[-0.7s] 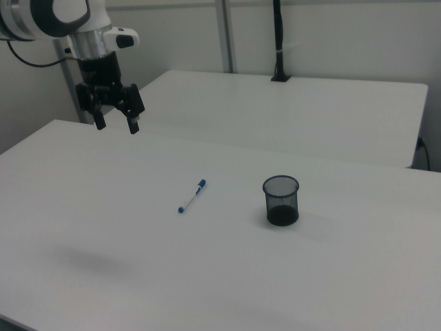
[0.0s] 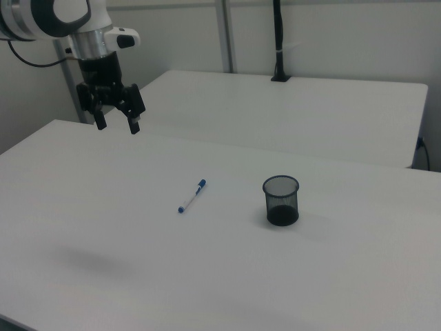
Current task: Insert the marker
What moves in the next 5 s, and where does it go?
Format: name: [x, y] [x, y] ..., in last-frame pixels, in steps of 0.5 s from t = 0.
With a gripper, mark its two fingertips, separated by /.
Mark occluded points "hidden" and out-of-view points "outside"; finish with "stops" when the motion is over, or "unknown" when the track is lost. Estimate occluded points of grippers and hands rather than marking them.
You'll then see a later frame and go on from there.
blue and white marker: [192, 196] [192, 196] [192, 196] [192, 196] [198, 192] [223, 174] [248, 156] [272, 144] [290, 158] [289, 170] [286, 182]
gripper: [135, 133]/[104, 130] [150, 127]/[120, 123] [181, 146]/[153, 143] [200, 172]/[177, 168] [208, 190]/[193, 188] [204, 188]/[200, 187] [241, 146]/[236, 144] [291, 130]/[286, 128] [304, 142]/[299, 141] [302, 154]/[297, 152] [300, 162]/[281, 157]

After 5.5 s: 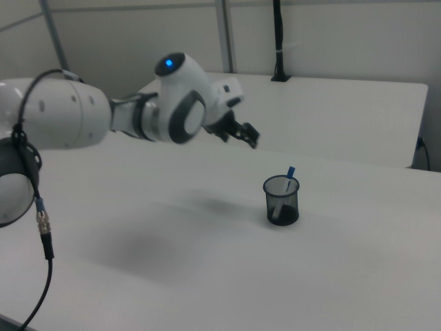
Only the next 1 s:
gripper: [257, 148]/[231, 142] [187, 134]/[160, 132] [150, 129]/[121, 128]

